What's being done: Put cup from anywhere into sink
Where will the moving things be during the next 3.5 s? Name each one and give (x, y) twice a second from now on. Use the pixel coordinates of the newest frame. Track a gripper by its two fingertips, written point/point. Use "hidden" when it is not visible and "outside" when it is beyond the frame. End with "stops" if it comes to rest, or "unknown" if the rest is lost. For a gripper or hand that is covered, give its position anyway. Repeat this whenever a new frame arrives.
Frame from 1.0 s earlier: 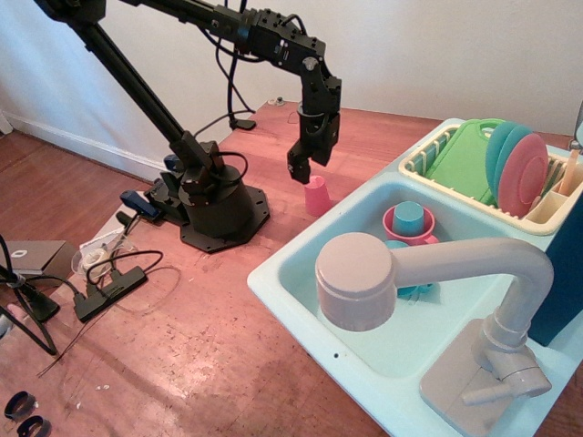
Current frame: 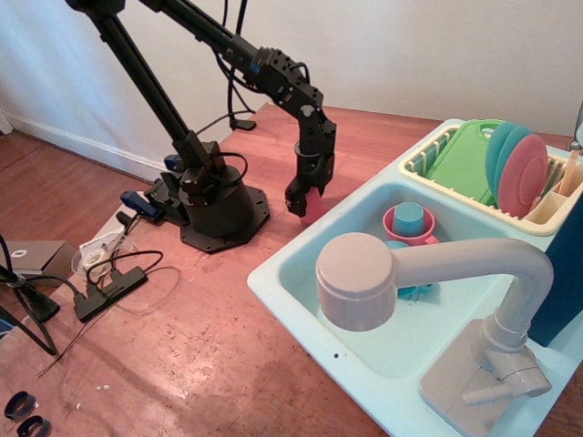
pink plastic cup: (310, 204) (320, 189) (332, 160) (384, 135) (434, 158) (441, 153) (449, 144) (461, 192)
black robot gripper: (301, 216)/(321, 197) (312, 202)/(331, 185) (323, 176)/(343, 158) (374, 149)/(400, 131) (423, 174)/(454, 157) (429, 171)/(464, 150) (435, 166)/(475, 140) (446, 211)/(487, 190)

